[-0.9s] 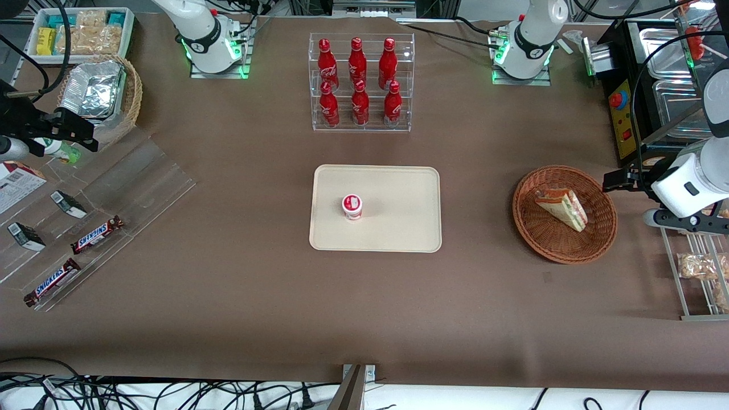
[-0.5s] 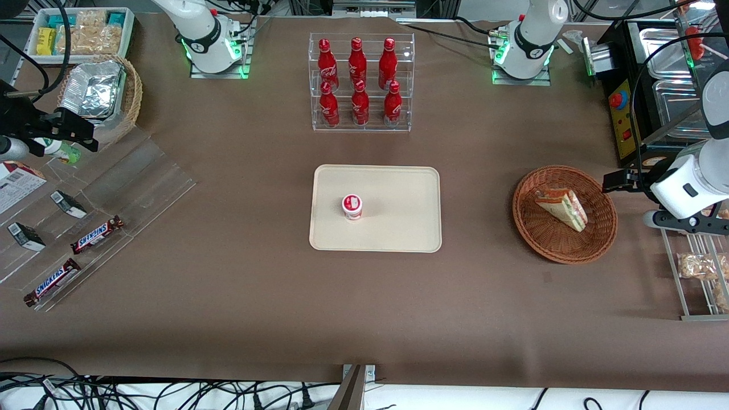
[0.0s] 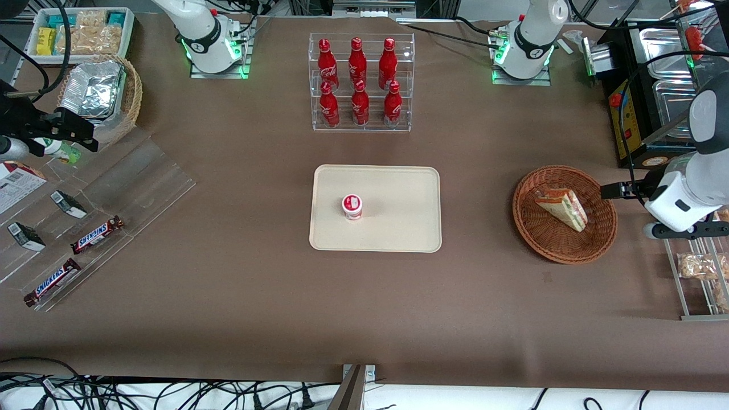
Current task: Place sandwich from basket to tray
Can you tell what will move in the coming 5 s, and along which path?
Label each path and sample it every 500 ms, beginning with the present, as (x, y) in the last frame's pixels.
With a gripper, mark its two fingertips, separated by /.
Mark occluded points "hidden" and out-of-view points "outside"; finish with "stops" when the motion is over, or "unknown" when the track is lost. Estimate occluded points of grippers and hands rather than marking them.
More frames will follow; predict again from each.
wrapped triangular sandwich: (564, 208) (564, 208) (564, 208) (564, 208) (564, 208) (564, 208) (563, 206) (556, 204) (512, 193) (463, 188) (427, 186)
gripper: (604, 195)/(646, 192) (586, 216)/(616, 197) (567, 217)/(590, 197) (558, 215)/(579, 195) (557, 213)/(577, 192) (559, 209)/(571, 196) (560, 206)/(569, 196) (556, 200)/(569, 190) (509, 186)/(524, 179) (456, 176)/(472, 174) (411, 169)/(427, 169)

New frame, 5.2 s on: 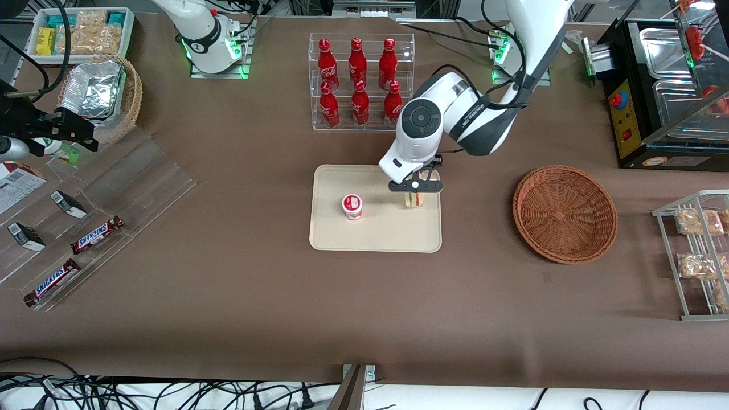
wrapped triangular sandwich: (413, 184) (412, 195) (411, 200) stops
gripper: (404, 171)/(419, 171) (404, 184)/(418, 184) (403, 188)/(418, 189) (404, 191)/(418, 192) (402, 192)/(419, 192) (396, 195)/(428, 195) (423, 202)/(458, 197) (454, 209)/(491, 202) (505, 196)/(546, 194) (569, 194)/(614, 194) (574, 188)/(618, 192)

